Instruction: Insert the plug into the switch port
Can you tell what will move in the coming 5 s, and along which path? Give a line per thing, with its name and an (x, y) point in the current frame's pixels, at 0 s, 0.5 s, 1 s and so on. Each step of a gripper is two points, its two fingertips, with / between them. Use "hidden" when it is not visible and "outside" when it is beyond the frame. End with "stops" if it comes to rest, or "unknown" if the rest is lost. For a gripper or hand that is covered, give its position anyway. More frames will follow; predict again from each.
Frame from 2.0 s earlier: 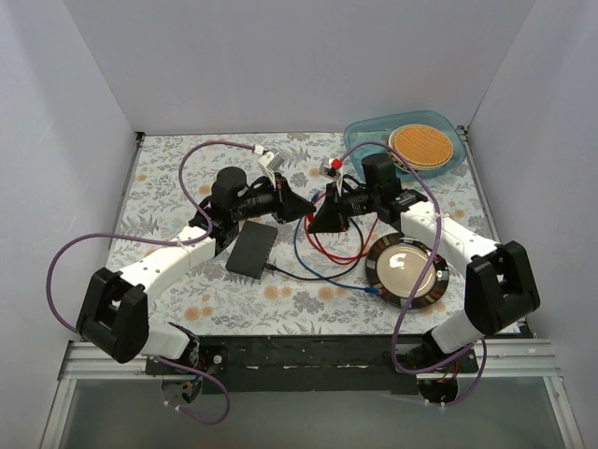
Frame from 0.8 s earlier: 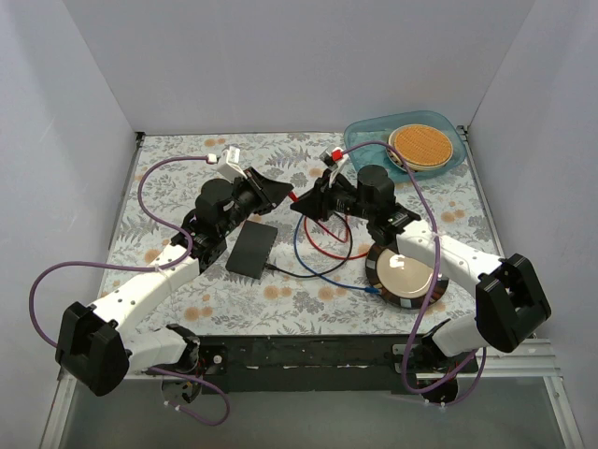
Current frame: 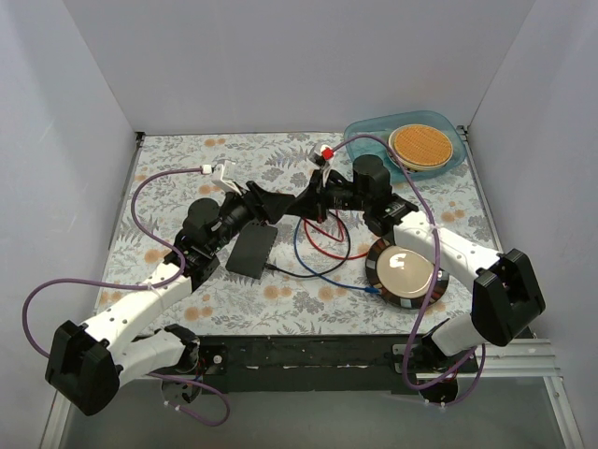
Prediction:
robot's left gripper: (280, 194)/(293, 194) (284, 192)/(289, 193) (286, 194)/(288, 195) (282, 192)/(284, 192) (276, 191)/(278, 190) (276, 191)/(279, 191) (277, 191)/(279, 191) (266, 194)/(287, 187) (236, 193)/(265, 180) (224, 212)/(250, 198) (226, 234)/(251, 222)
robot's right gripper: (285, 208)/(285, 208) (285, 218)/(285, 218) (286, 216)/(286, 216) (288, 210)/(298, 194) (282, 208)/(296, 190) (281, 210)/(294, 195) (280, 210)/(290, 197) (282, 204)/(282, 204) (293, 216)/(293, 216) (296, 240)/(296, 240) (292, 251)/(292, 251)

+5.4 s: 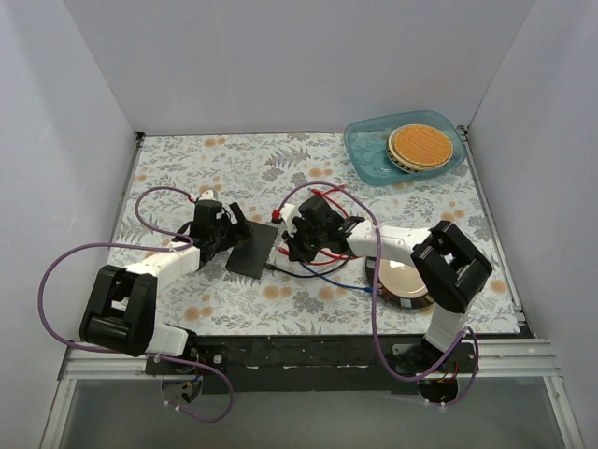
robot's right gripper: (290, 258)/(290, 258) (287, 263)/(287, 263) (284, 263)/(284, 263) (284, 264)/(284, 264) (283, 263)/(283, 263) (279, 266)/(279, 266) stops

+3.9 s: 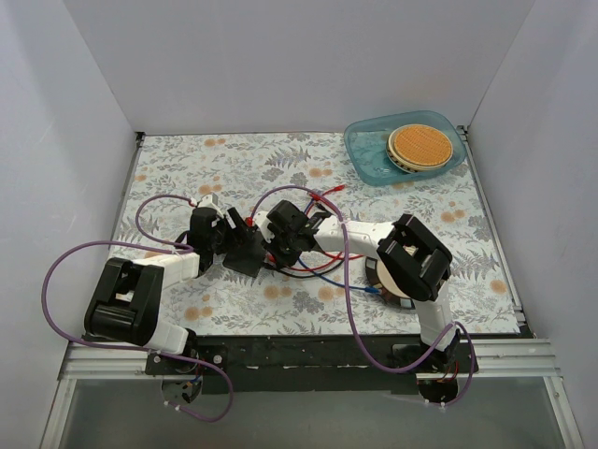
black network switch: (248, 248) (248, 247) (248, 245) (249, 244) (251, 242) (254, 238) (256, 234) (256, 230) (254, 229) (249, 230) (245, 232)
red network cable: (319, 236) (318, 235) (318, 234) (318, 234) (318, 233) (320, 229) (321, 225) (321, 221) (321, 221) (319, 222) (316, 227)
black cable: (320, 250) (319, 249) (319, 249) (319, 249) (319, 247) (321, 242) (323, 237) (323, 234) (323, 234) (319, 237) (312, 247)
robot's left gripper: (237, 240)/(254, 232) (237, 239)/(254, 232) (239, 236)/(257, 229) (241, 234)/(260, 229) (243, 233)/(263, 230) (246, 230)/(265, 228) (246, 228)/(267, 225) (246, 223)/(268, 220) (242, 222)/(265, 216) (241, 220)/(263, 214) (252, 213)/(270, 211)
robot's right gripper: (278, 265)/(278, 265) (277, 264)/(277, 264) (277, 263)/(277, 263) (276, 263)/(276, 263) (278, 261)/(278, 261) (283, 254)/(283, 254) (287, 247)/(287, 247) (286, 243)/(286, 243) (284, 242)/(284, 242) (277, 247)/(277, 247) (273, 255)/(273, 255)

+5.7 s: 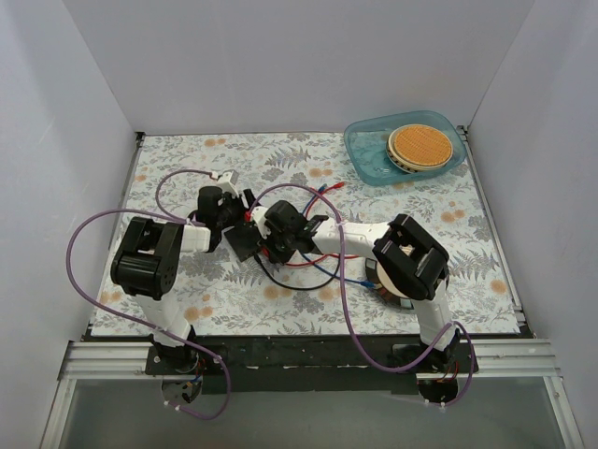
black cable: (308, 255) (308, 254) (311, 249) (311, 249) (311, 249) (312, 248) (313, 248) (313, 248) (313, 248) (316, 247) (317, 245)
robot's left gripper: (256, 215)/(270, 213) (261, 224)/(273, 221) (249, 213)/(267, 207) (233, 214)/(254, 207) (240, 213)/(254, 210) (241, 216)/(253, 213) (242, 216)/(254, 214) (243, 216)/(255, 213) (245, 218)/(257, 215) (244, 223)/(256, 220) (242, 226)/(261, 221)

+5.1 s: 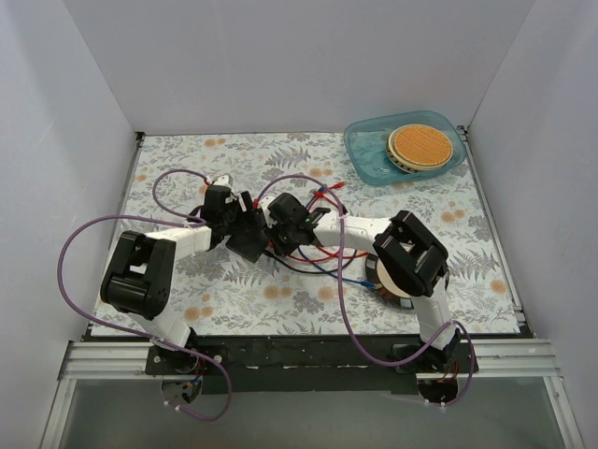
blue network cable: (323, 248) (323, 248) (323, 248) (323, 248) (323, 248) (323, 248) (323, 248) (325, 246) (323, 236) (320, 210) (335, 169)
robot's left gripper: (241, 227)/(261, 221) (235, 245)/(260, 234) (227, 232)/(255, 220) (229, 233)/(257, 221) (231, 235)/(259, 224) (232, 235)/(260, 224) (233, 238)/(261, 227) (234, 240)/(261, 230) stops
robot's right gripper: (275, 252)/(278, 250) (272, 254)/(287, 240) (277, 232)/(295, 217) (295, 218)/(313, 211) (289, 221)/(302, 218) (290, 222)/(300, 220) (293, 221)/(303, 219) (296, 210)/(297, 210) (302, 218)/(302, 218) (298, 176)/(298, 176) (323, 148)/(323, 148)

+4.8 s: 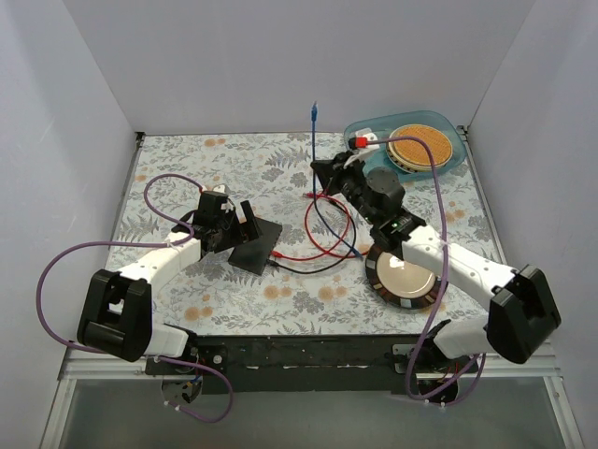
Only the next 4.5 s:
blue network cable: (325, 189) (356, 130) (326, 204) (317, 235) (316, 242) (314, 243) stops
robot's left gripper: (235, 243)/(262, 233) (236, 242)/(263, 232) (243, 225)/(269, 217) (252, 213)/(274, 205) (262, 209)/(276, 204) (272, 207)/(273, 206) (279, 211)/(280, 211) stops
robot's right gripper: (314, 161)/(314, 161) (348, 127)/(348, 127) (312, 192)/(312, 192) (301, 238)/(301, 238) (300, 241)/(300, 241) (299, 245)/(299, 245) (281, 217)/(291, 202) (279, 213)/(288, 202) (275, 220)/(283, 209) (274, 224)/(280, 217)

